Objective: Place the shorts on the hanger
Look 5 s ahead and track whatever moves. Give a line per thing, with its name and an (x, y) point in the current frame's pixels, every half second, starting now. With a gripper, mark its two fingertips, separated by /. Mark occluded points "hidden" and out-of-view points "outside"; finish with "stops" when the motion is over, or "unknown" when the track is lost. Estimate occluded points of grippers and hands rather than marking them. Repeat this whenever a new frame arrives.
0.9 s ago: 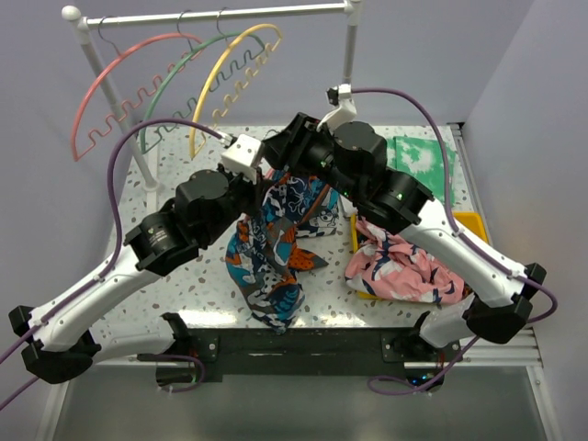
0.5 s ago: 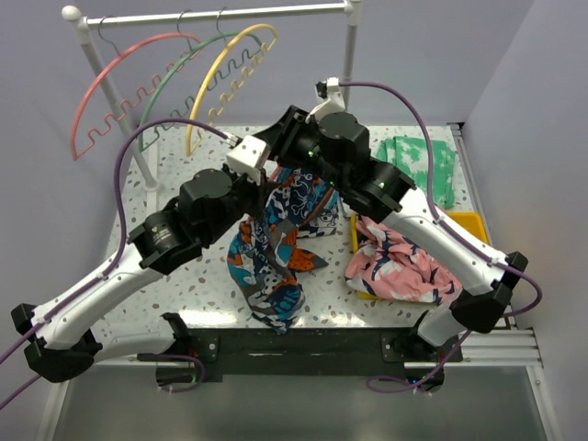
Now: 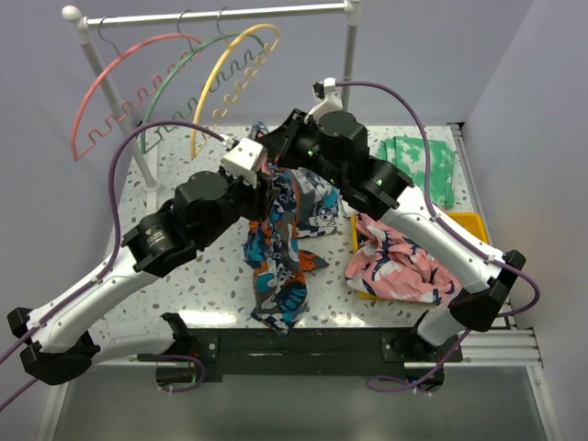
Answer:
blue and orange patterned shorts: (285, 230) (279, 230) (274, 230) (274, 228) (274, 225) (273, 219) (276, 215) (285, 211) (292, 195) (300, 164) (306, 141)
pink plastic hanger: (278, 180) (272, 183) (267, 184) (267, 180) (267, 175) (267, 169) (273, 165) (286, 160) (289, 137) (293, 99) (300, 70)
robot's left gripper: (261, 181)/(279, 190) (240, 205)/(265, 216) (252, 221)/(281, 235) (259, 233)/(286, 243) (260, 224)/(273, 227) (264, 221)/(267, 221) (270, 224)/(272, 225) (286, 216)/(289, 217) (293, 197)/(295, 197) (299, 151)/(302, 151) (307, 123)/(310, 123)
robot's right gripper: (257, 140)/(259, 141) (262, 138)/(264, 138) (268, 133)/(269, 133) (272, 129)/(272, 129) (274, 128)/(275, 128) (277, 128)/(278, 128) (288, 133)/(293, 134) (285, 134)/(314, 133) (312, 147)/(346, 141) (333, 203)/(364, 198) (332, 215)/(362, 208)

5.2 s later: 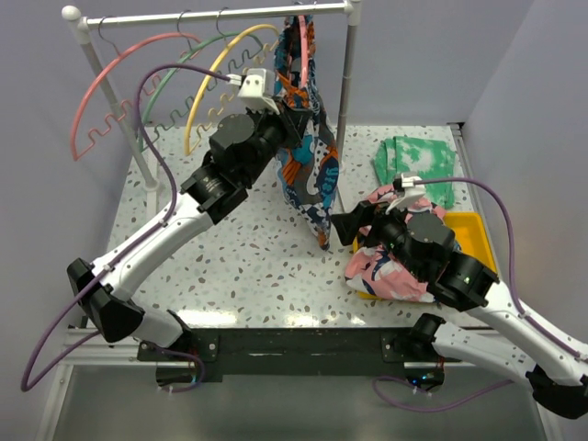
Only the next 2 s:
robot's left gripper: (307, 110)/(309, 111) (306, 104)/(308, 104) (308, 105)/(311, 105) (287, 110)/(317, 116) (278, 186)/(309, 202)
robot's right gripper: (332, 216)/(363, 209) (336, 219)/(367, 213) (337, 221)/(367, 215) (339, 222)/(370, 218) (343, 229)/(375, 228)

